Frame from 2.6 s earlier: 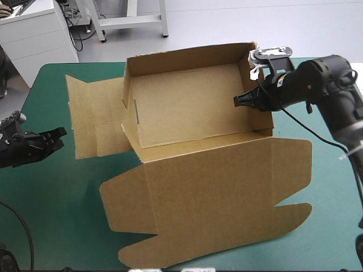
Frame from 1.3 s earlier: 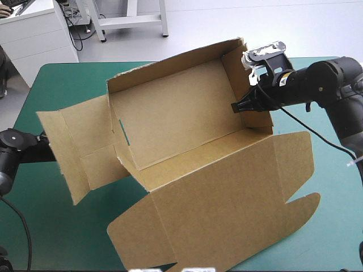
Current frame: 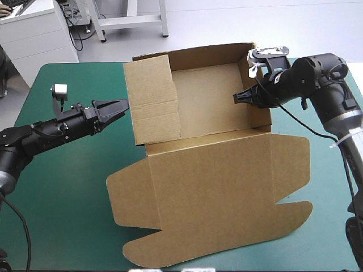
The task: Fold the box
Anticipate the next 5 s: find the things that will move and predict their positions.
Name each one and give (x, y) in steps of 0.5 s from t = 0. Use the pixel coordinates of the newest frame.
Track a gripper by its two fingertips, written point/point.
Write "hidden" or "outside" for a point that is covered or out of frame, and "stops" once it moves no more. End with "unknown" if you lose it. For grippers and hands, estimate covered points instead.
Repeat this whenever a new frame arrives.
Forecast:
brown cardboard box: (208, 154) (207, 151) (200, 154) (193, 158) (193, 158) (196, 158) (194, 158) (195, 159) (197, 168) (200, 176) (200, 181)
left gripper: (128, 102)/(129, 106) (149, 110)/(149, 115) (147, 111)/(147, 116) (144, 112)/(144, 117) (141, 111)/(141, 115) (139, 110)/(139, 114) (135, 110)/(135, 114) (127, 112)/(127, 115) (136, 115)/(137, 117) (146, 118)/(147, 120) (149, 124)/(153, 125)
right gripper: (251, 100)/(256, 100) (252, 99)/(256, 99) (243, 103)/(247, 102) (233, 107)/(238, 106) (232, 107)/(237, 106) (234, 106)/(238, 105) (234, 106)/(238, 105) (234, 107)/(239, 106) (236, 115)/(241, 114) (239, 123)/(243, 122) (235, 130)/(246, 128)

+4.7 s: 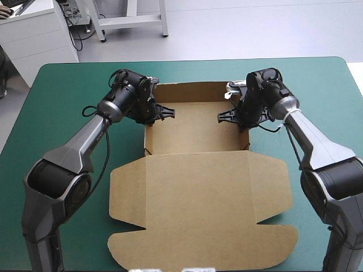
brown cardboard box: (201, 179) (200, 181) (200, 177) (200, 177) (200, 177) (200, 177) (207, 170) (228, 149) (250, 131) (275, 138) (301, 144)
left gripper: (150, 120)/(151, 121) (148, 126)/(155, 126) (138, 120)/(159, 121) (120, 84)/(145, 91) (104, 126)/(125, 140) (87, 169)/(104, 191) (77, 197)/(91, 224) (78, 196)/(92, 223) (79, 195)/(92, 222) stops
right gripper: (239, 126)/(243, 126) (232, 131)/(248, 128) (225, 124)/(254, 121) (239, 97)/(269, 94) (235, 107)/(263, 105) (230, 118)/(256, 116) (237, 119)/(259, 118) (267, 103)/(280, 102) (293, 88)/(298, 88) outside outside

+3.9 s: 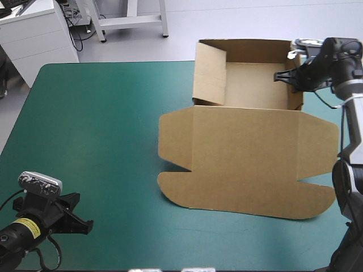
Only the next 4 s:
brown cardboard box: (247, 130) (272, 137) (298, 143) (323, 150) stops
left gripper: (79, 195)/(92, 222) (79, 194)/(93, 221) (80, 193)/(93, 221) (80, 192)/(93, 220) (80, 192)/(93, 220) (76, 194)/(89, 226) (72, 208)/(81, 248) (69, 218)/(78, 263) (71, 219)/(78, 265)
right gripper: (293, 88)/(298, 88) outside outside outside outside (302, 144)/(323, 129) (294, 190)/(312, 162) (288, 237)/(304, 198) (288, 253)/(305, 210)

